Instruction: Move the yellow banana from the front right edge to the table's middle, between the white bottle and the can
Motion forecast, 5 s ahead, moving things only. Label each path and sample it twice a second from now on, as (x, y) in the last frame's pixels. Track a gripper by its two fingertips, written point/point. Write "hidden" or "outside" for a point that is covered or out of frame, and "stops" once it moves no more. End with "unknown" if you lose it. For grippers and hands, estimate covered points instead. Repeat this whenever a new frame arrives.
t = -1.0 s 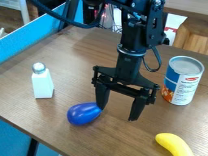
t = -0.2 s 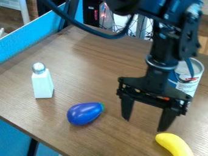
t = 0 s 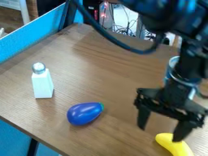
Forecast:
yellow banana: (177, 149) (177, 149) (179, 150) (180, 153) (160, 145) (128, 89) (105, 67) (107, 72) (106, 76) (104, 78) (103, 80)
black robot gripper: (142, 129)/(176, 141) (160, 140)/(195, 154) (164, 153)/(199, 155) (168, 153)/(192, 155) (151, 138)/(175, 155) (123, 83)/(142, 100) (102, 65)/(117, 74) (104, 71)/(118, 78) (98, 70)/(115, 76) (90, 67)/(111, 72) (85, 66)/(108, 70)

